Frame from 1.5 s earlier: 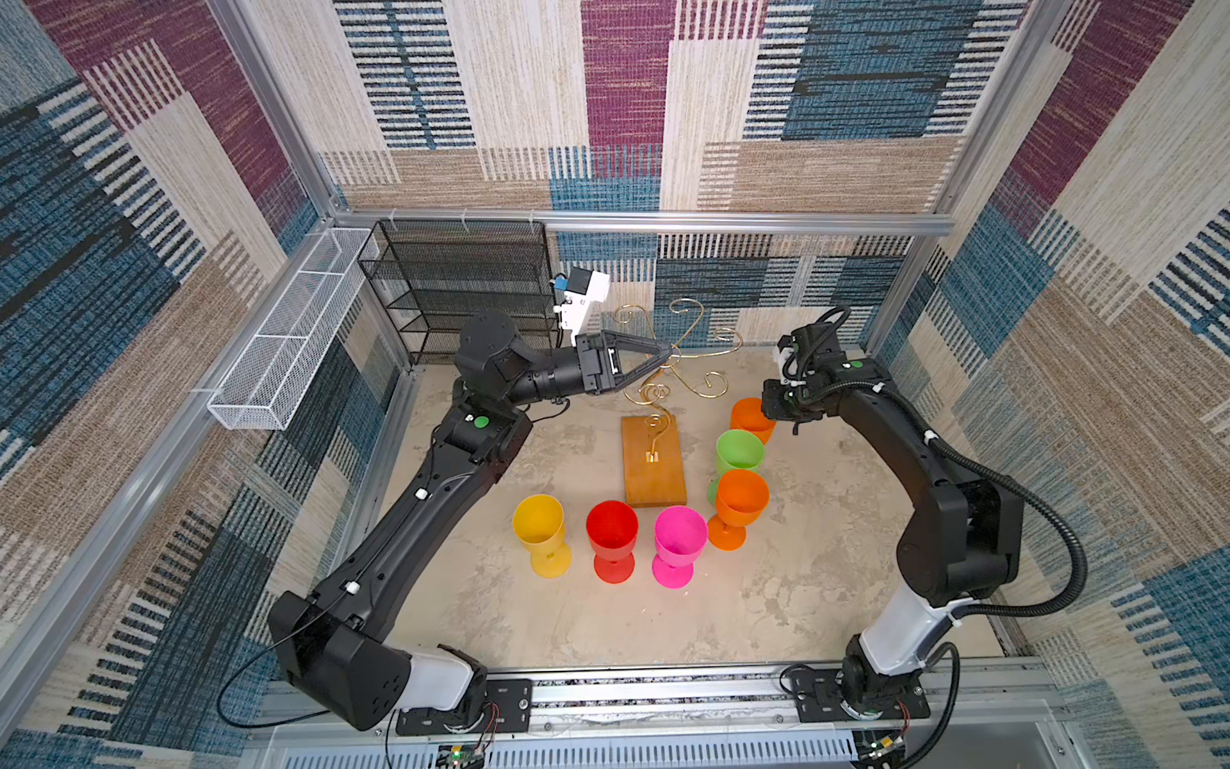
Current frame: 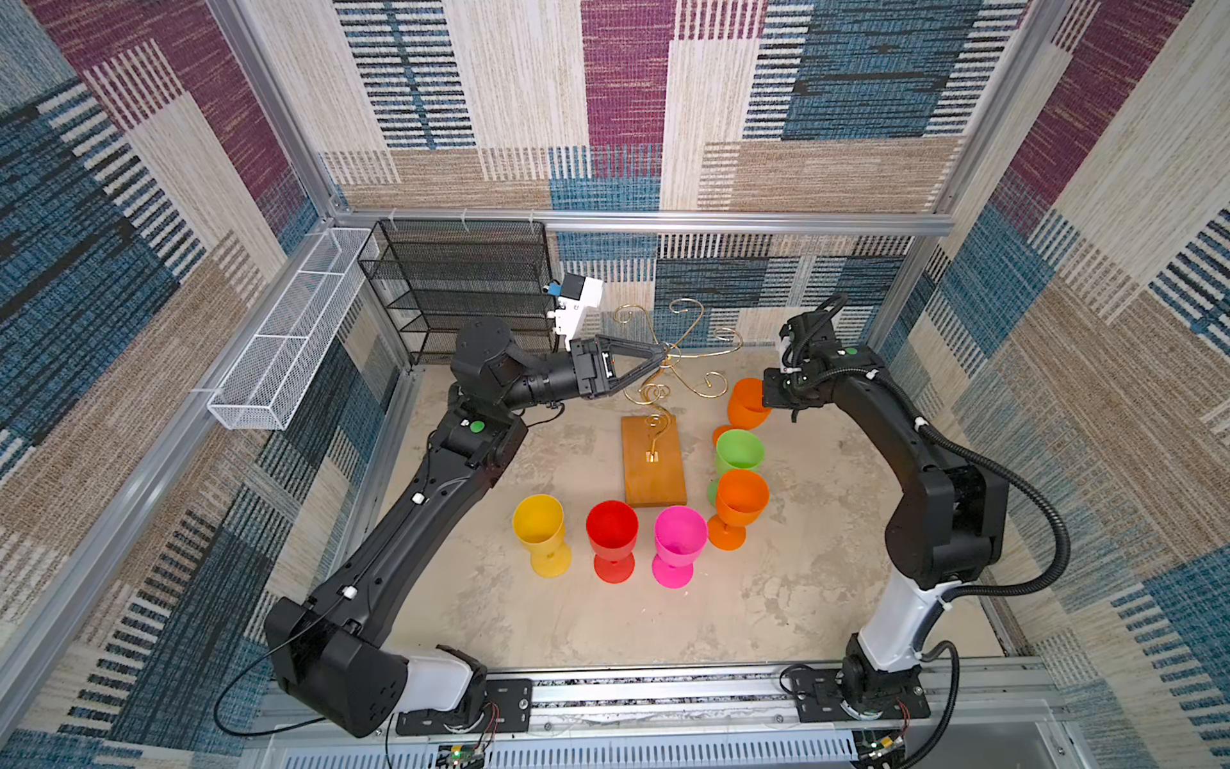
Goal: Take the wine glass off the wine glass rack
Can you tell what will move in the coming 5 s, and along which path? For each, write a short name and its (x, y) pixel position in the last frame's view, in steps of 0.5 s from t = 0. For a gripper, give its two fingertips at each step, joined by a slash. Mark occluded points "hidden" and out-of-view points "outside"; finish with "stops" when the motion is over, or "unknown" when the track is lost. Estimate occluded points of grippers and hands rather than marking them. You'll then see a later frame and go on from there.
robot's left gripper: (660, 358)/(663, 353) (660, 357)/(663, 353) (658, 357)/(661, 353) (629, 343)/(635, 338) (471, 379)/(521, 374) (425, 443)/(478, 433) (443, 449)/(490, 442) (453, 469)/(500, 463) stops
robot's right gripper: (772, 396)/(773, 397) (765, 397)/(771, 397) (762, 394)/(772, 394) (772, 368)/(787, 369) (827, 378)/(873, 385) (831, 375)/(889, 389) (821, 381)/(877, 394) (800, 422)/(851, 432) (806, 419)/(857, 426) (803, 444)/(854, 452) (801, 448)/(851, 453)

